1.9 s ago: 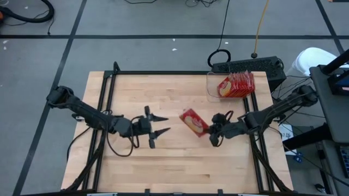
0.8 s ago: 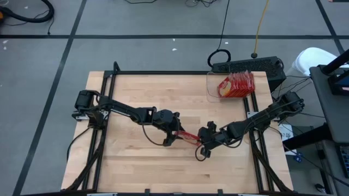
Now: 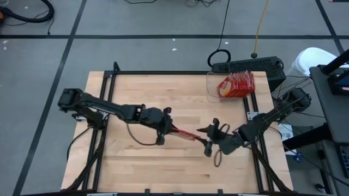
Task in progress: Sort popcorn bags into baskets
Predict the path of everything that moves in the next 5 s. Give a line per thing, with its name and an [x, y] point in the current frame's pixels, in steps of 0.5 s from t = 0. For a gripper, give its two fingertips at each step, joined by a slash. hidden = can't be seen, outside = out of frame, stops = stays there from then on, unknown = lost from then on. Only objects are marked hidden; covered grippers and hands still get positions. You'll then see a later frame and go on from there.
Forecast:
red popcorn bag: [184, 134] [182, 131] [181, 130] [184, 123] [190, 111] [202, 96] [215, 80] [221, 69] [217, 64] [214, 62] [216, 73]
robot's left gripper: [179, 130]/[179, 131] [177, 130]/[177, 131] [173, 127]/[173, 128] [173, 127]/[172, 128] [169, 106]/[173, 116] [170, 110]/[173, 119] [170, 109]/[172, 116] [170, 109]/[172, 116] stops
robot's right gripper: [195, 136]/[197, 130] [194, 139]/[196, 131] [190, 135]/[192, 127] [192, 132]/[192, 131] [199, 118]/[200, 117] [213, 104]/[213, 103] [221, 89]/[221, 89] [229, 78]/[229, 78] [212, 77]/[212, 77] [218, 62]/[218, 62] [218, 78]/[219, 77]

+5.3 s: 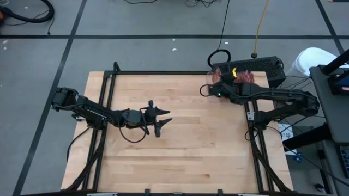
red popcorn bag: [218, 79] [222, 82] [224, 85] [224, 86] [224, 87] [223, 87] stops
robot's left gripper: [171, 112]/[172, 119] [171, 112]/[172, 119] [171, 112]/[172, 119] [171, 112]/[172, 119] [171, 112]/[172, 119] [170, 112]/[172, 119] [170, 112]/[172, 119] [170, 110]/[172, 117] [168, 110]/[168, 112] [164, 107]/[164, 109] [160, 117]/[160, 117]
robot's right gripper: [220, 81]/[220, 81] [224, 82]/[224, 82] [226, 85]/[226, 85] [225, 87]/[226, 87] [225, 87]/[226, 87] [225, 87]/[227, 87] [225, 83]/[229, 83] [213, 81]/[217, 79] [201, 96]/[202, 94] [198, 110]/[198, 110] [203, 120]/[203, 120]

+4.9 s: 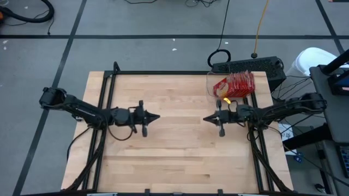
robot's left gripper: [161, 116]/[161, 116] [155, 121]/[155, 121] [151, 120]/[151, 120] [151, 117]/[151, 117] [151, 118]/[151, 118] [150, 117]/[150, 117] [147, 117]/[147, 117] [143, 115]/[143, 115] [140, 112]/[140, 112] stops
robot's right gripper: [202, 119]/[202, 119] [209, 122]/[209, 122] [211, 124]/[211, 124] [216, 125]/[216, 125] [220, 125]/[220, 125] [219, 119]/[219, 119] stops

